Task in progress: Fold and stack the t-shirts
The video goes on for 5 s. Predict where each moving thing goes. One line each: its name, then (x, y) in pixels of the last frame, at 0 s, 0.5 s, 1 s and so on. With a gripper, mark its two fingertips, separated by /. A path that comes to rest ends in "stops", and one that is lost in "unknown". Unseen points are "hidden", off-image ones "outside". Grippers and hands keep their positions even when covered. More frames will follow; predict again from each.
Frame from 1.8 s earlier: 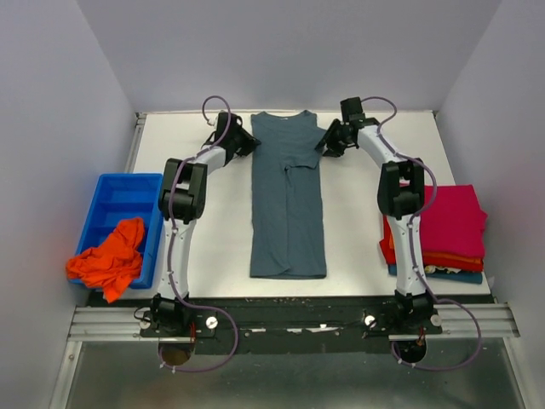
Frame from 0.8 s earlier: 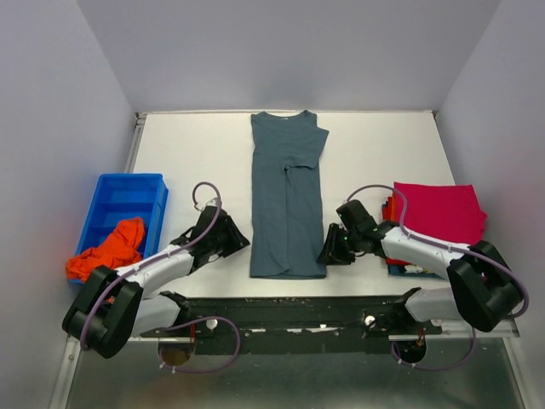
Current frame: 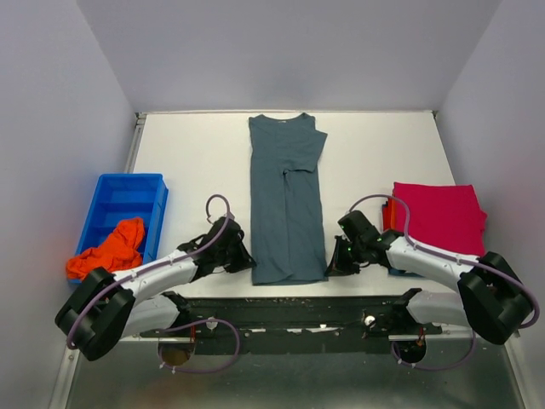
blue-grey t-shirt: (287, 199) (287, 199) (287, 199) (286, 194) (285, 176) (285, 170) stops
robot's left gripper: (254, 265)/(255, 264) (246, 276)/(257, 272) (257, 281)/(257, 281) (258, 261)/(258, 261) (247, 197)/(247, 197) (251, 169)/(251, 169) (241, 171)/(257, 161) (237, 206)/(247, 200) (241, 214)/(251, 208) stops
robot's right gripper: (327, 274)/(327, 274) (328, 275)/(328, 275) (328, 276)/(328, 276) (324, 253)/(324, 253) (323, 193)/(323, 193) (321, 175)/(321, 175) (315, 167)/(327, 174) (323, 209)/(329, 212) (319, 212)/(326, 215) (318, 211)/(325, 214) (319, 217)/(319, 217)

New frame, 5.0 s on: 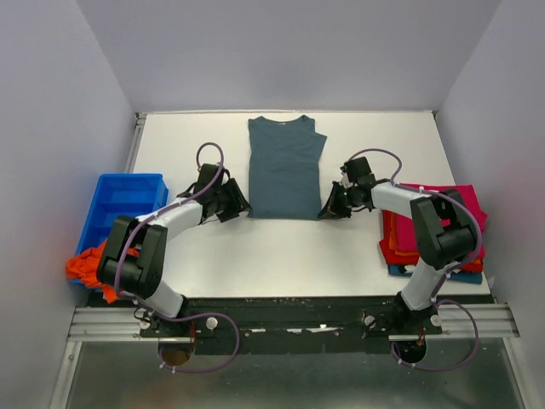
blue-grey t-shirt: (285, 168) (285, 168) (288, 176) (293, 191) (296, 192) (294, 187) (295, 179) stops
robot's left gripper: (239, 215)/(252, 208) (249, 217)/(253, 214) (252, 215)/(252, 215) (251, 230)/(251, 230) (256, 195)/(256, 195) (254, 158)/(254, 158) (253, 145)/(270, 134) (252, 157)/(267, 150) (256, 157)/(267, 152) (257, 157)/(267, 153) (263, 155)/(267, 152)
robot's right gripper: (319, 217)/(319, 217) (319, 217)/(319, 217) (320, 214)/(320, 214) (336, 231)/(336, 231) (344, 201)/(344, 201) (335, 167)/(335, 167) (327, 147)/(342, 157) (329, 158)/(339, 164) (324, 160)/(331, 165) (327, 163)/(327, 163) (326, 162)/(326, 162)

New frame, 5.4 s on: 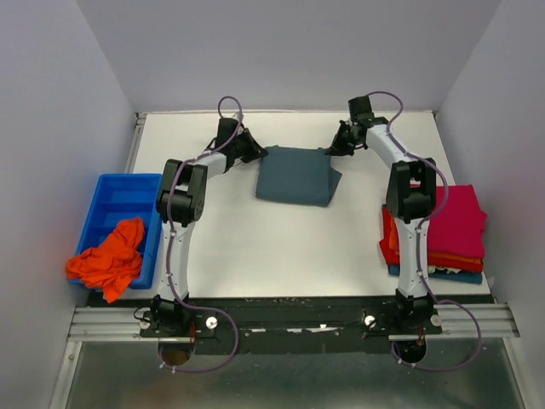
blue-grey t-shirt: (295, 176) (294, 167) (326, 168) (392, 186) (444, 211) (450, 228) (446, 221) (448, 220) stops
robot's left gripper: (266, 152)/(266, 152) (262, 137)/(262, 137) (284, 135)/(284, 135) (351, 173)/(351, 173) (402, 213)/(402, 213) (412, 214)/(412, 214) (410, 193)/(410, 193) (424, 181)/(424, 181) (428, 186)/(428, 186) (421, 183)/(432, 184) (417, 186)/(429, 187)
robot's right gripper: (327, 155)/(327, 155) (331, 149)/(331, 149) (355, 142)/(355, 142) (447, 157)/(447, 157) (518, 190)/(518, 190) (512, 203)/(512, 203) (495, 191)/(495, 191) (513, 186)/(513, 186) (514, 192)/(514, 192) stops

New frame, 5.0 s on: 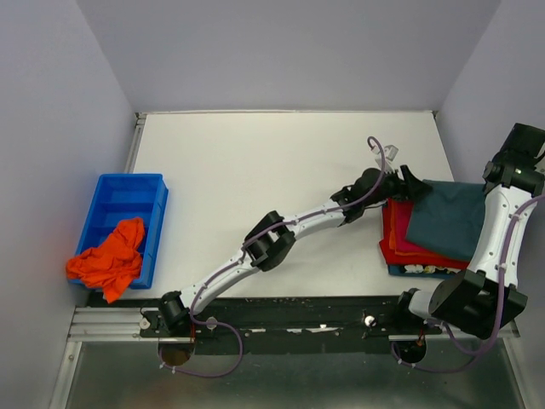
blue-grey t-shirt: (450, 219) (450, 220) (451, 218) (454, 208) (454, 207) (454, 207) (453, 208) (450, 196) (437, 183) (403, 170) (368, 172)
robot's left gripper: (417, 186)/(429, 186) (425, 194)/(428, 194) (428, 195)/(428, 195) (423, 181)/(432, 183) (425, 175)/(437, 176) (419, 186)/(433, 186) (429, 190)/(429, 190) (416, 173)/(416, 173) (405, 161)/(405, 161) (373, 146)/(373, 146) (327, 146)/(327, 146)
robot's right gripper: (511, 193)/(511, 193) (509, 192)/(509, 192) (507, 190)/(507, 190) (503, 173)/(503, 173) (502, 175)/(502, 175) (502, 176)/(502, 176) (501, 177)/(501, 177) (493, 168)/(493, 168) (470, 153)/(470, 153) (426, 137)/(426, 137) (382, 137)/(382, 137)

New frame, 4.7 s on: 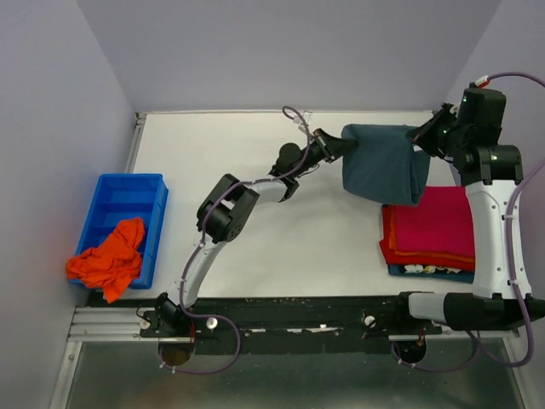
blue-grey t-shirt: (385, 164) (357, 178) (330, 192) (308, 201) (312, 198) (315, 197) (316, 197) (318, 196) (318, 191) (317, 201) (320, 212)
robot's left gripper: (356, 141)/(356, 141) (307, 155)/(307, 155) (270, 174)/(270, 174) (285, 174)/(285, 174) (279, 164)/(300, 163) (260, 180)/(281, 177) (266, 191)/(281, 187) (278, 196)/(278, 196) (275, 176)/(275, 176) (268, 219)/(268, 219) (264, 216)/(280, 211)
robot's right gripper: (410, 135)/(410, 135) (363, 147)/(363, 147) (342, 180)/(342, 180) (350, 185)/(350, 185) (352, 176)/(365, 184) (356, 192)/(356, 192) (362, 193)/(362, 193) (361, 193)/(361, 193) (366, 169)/(366, 169) (360, 195)/(360, 195) (365, 203)/(365, 203)

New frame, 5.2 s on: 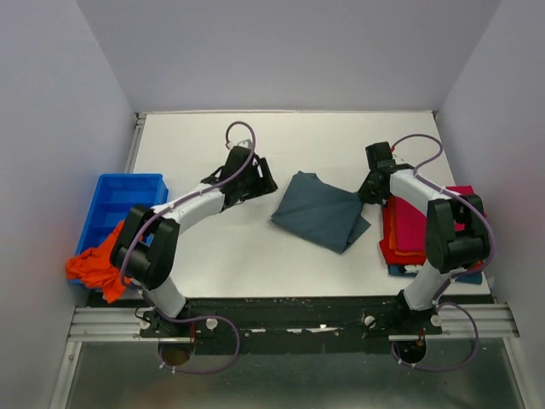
blue-grey t-shirt: (321, 212) (321, 212) (321, 212) (321, 212) (320, 210) (320, 208) (323, 204) (330, 184) (378, 186) (431, 218) (441, 230)
robot's left gripper: (258, 192)/(277, 187) (276, 190)/(291, 187) (294, 182)/(300, 180) (298, 182)/(298, 182) (297, 172)/(304, 171) (301, 173)/(306, 172) (303, 177)/(303, 177) (301, 155)/(301, 155) (340, 166)/(340, 166) (407, 204)/(407, 204) (413, 212)/(413, 212)
robot's right gripper: (364, 200)/(364, 200) (364, 198)/(364, 198) (364, 197)/(364, 197) (363, 197)/(363, 197) (362, 193)/(362, 193) (362, 193)/(362, 193) (361, 189)/(361, 189) (369, 169)/(369, 169) (433, 157)/(433, 157) (505, 183)/(505, 183) (511, 209)/(511, 209)

